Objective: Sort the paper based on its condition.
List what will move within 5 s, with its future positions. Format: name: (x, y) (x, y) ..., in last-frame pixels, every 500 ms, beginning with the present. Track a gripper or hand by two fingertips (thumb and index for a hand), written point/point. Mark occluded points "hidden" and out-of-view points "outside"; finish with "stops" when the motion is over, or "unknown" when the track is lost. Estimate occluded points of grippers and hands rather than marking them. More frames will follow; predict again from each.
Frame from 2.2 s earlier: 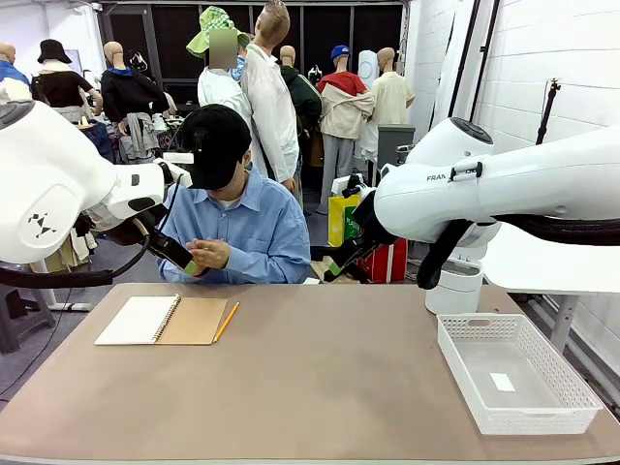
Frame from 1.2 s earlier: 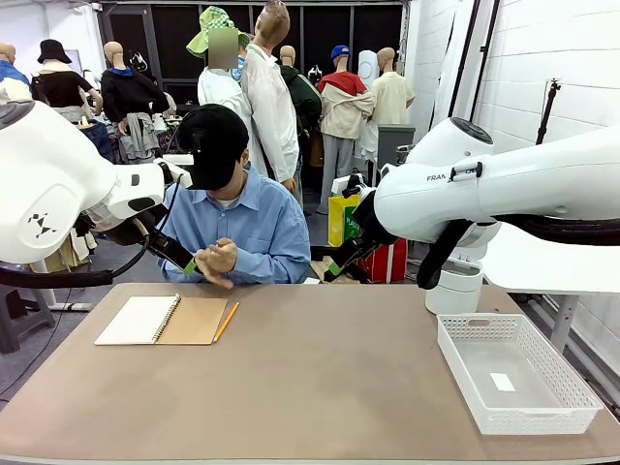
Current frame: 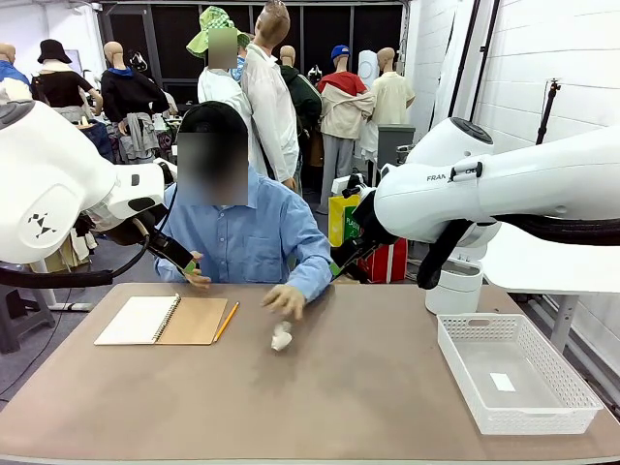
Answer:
crumpled paper ball: (282, 336) (317, 376) (311, 377) stops
orange pencil: (226, 323) (226, 323) (222, 319) (213, 294) (170, 287) (128, 279) (128, 304) (128, 309) stops
hand on the left: (201, 255)/(209, 280) (184, 270)/(189, 280) (189, 275)/(193, 281) (192, 276)/(193, 284) (167, 283)/(169, 290) (142, 290)/(144, 297) (145, 319)/(142, 327) (147, 325)/(143, 331) stops
hand on the right: (263, 303)/(270, 311) (235, 282)/(249, 293) (226, 306)/(236, 310) (216, 293)/(223, 297) (193, 297)/(191, 305) (169, 301)/(159, 313) (161, 310)/(151, 326) (161, 315)/(151, 332) stops
robot's right gripper: (360, 257)/(333, 270) (360, 257)/(333, 270) (360, 257)/(332, 270) (347, 282)/(322, 299) (335, 314)/(314, 335) (333, 321)/(314, 344) (331, 323)/(312, 346) (322, 343)/(305, 368) (315, 354)/(302, 381) (314, 356)/(302, 383) (315, 362)/(305, 388)

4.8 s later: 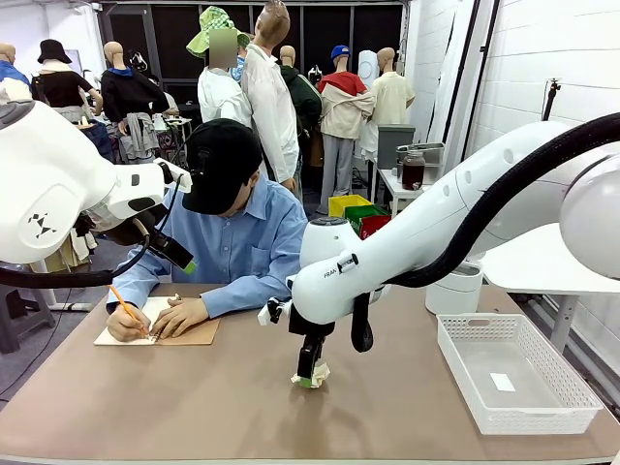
crumpled paper ball: (311, 377) (311, 377) (311, 377) (312, 377) (327, 345) (359, 305) (370, 296) (377, 282) (406, 259) (437, 248) (448, 248)
orange pencil: (128, 310) (128, 309) (128, 308) (124, 308) (123, 307) (124, 307) (122, 306) (120, 307) stops
hand on the left: (147, 325)/(144, 332) (146, 325)/(142, 332) (145, 324)/(141, 331) (144, 324)/(140, 331) (143, 324)/(139, 331) (143, 324)/(139, 331) (141, 323)/(136, 331) (140, 323)/(135, 331) stops
robot's right gripper: (315, 359)/(304, 386) (315, 365)/(305, 392) (314, 371)/(306, 390) (312, 375)/(309, 384) (319, 352)/(314, 362) (364, 300)/(355, 305) (375, 294)/(365, 299) (377, 286)/(365, 289) (413, 256)/(400, 255) (442, 254)/(430, 252) (446, 254)/(434, 252)

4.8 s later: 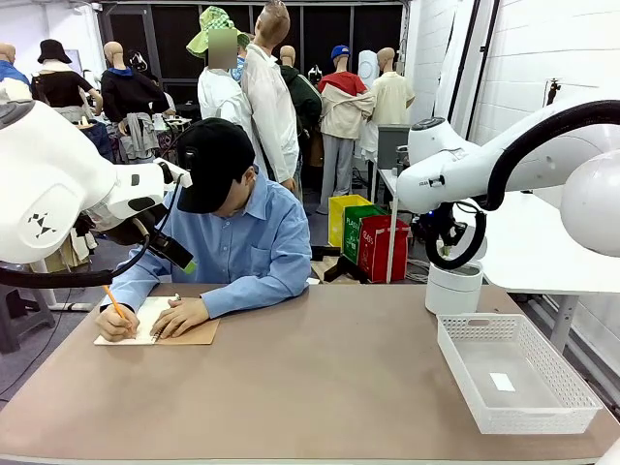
crumpled paper ball: (448, 249) (449, 247) (452, 253) (455, 258) (458, 264) (462, 266) (461, 273) hidden hidden hidden hidden
hand on the left: (137, 324)/(132, 331) (133, 324)/(128, 330) (132, 324)/(128, 330) (132, 324)/(127, 330) (132, 325)/(127, 330) (129, 323)/(124, 330) (128, 324)/(123, 330) stops
robot's right gripper: (447, 254)/(435, 252) (448, 254)/(436, 251) (457, 255)/(446, 252) (457, 263)/(446, 260) (460, 266)/(449, 263) (464, 267)/(452, 265) (473, 267)/(447, 260) (474, 263)/(443, 254) stops

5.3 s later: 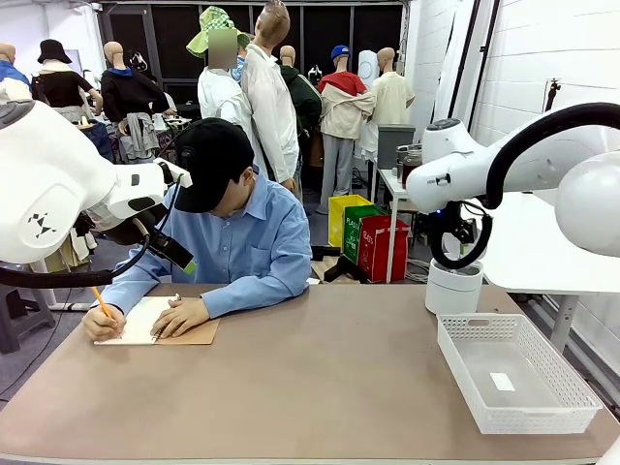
orange pencil: (104, 307) (103, 307) (103, 307) (103, 307) (103, 307) (89, 307) (98, 306) stops
hand on the left: (123, 324)/(117, 330) (123, 325)/(117, 331) (123, 324)/(117, 331) (123, 324)/(117, 331) (122, 324)/(116, 331) (108, 323)/(104, 331) (116, 322)/(112, 330) (117, 322)/(113, 330) (116, 322)/(111, 331) (109, 322)/(106, 332) (110, 323)/(107, 332)
robot's right gripper: (460, 252)/(428, 243) (421, 244)/(385, 242) (405, 251)/(372, 255) (405, 252)/(374, 256) (384, 250)/(354, 255) (364, 245)/(335, 257) (374, 246)/(349, 260) (377, 245)/(355, 259) stops

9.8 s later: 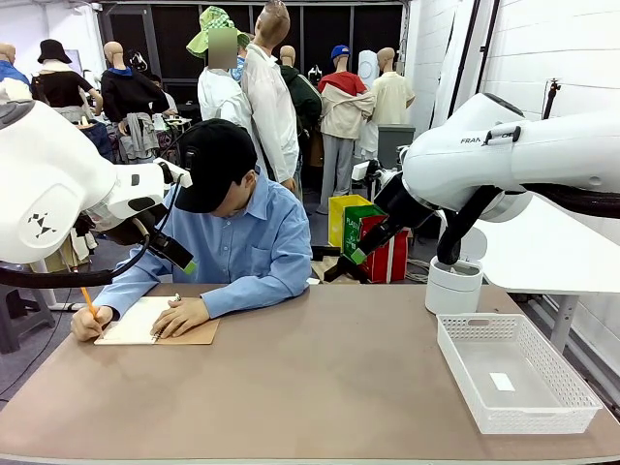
orange pencil: (89, 304) (90, 300) (150, 307) (208, 317) (222, 322) stops
white notebook page: (137, 320) (137, 320) (137, 320) (137, 320) (139, 318) (143, 316) (146, 313) (151, 308) (157, 303) (166, 295) (186, 276)
hand on the left: (102, 323)/(99, 331) (99, 321)/(95, 328) (144, 306)/(136, 311) (149, 332)/(139, 343) (152, 323)/(145, 336) (154, 323)/(149, 336) (159, 322)/(152, 335) (166, 318)/(156, 329) (173, 314)/(161, 323) (184, 304)/(171, 312) (207, 272)/(199, 281)
hand on the right: (161, 316)/(151, 334) (161, 316)/(151, 334) (168, 295)/(166, 312) (208, 309)/(211, 319) (212, 311)/(218, 322) (203, 324)/(207, 333) (184, 323)/(182, 338) (178, 323)/(172, 338) (175, 323)/(166, 339) stops

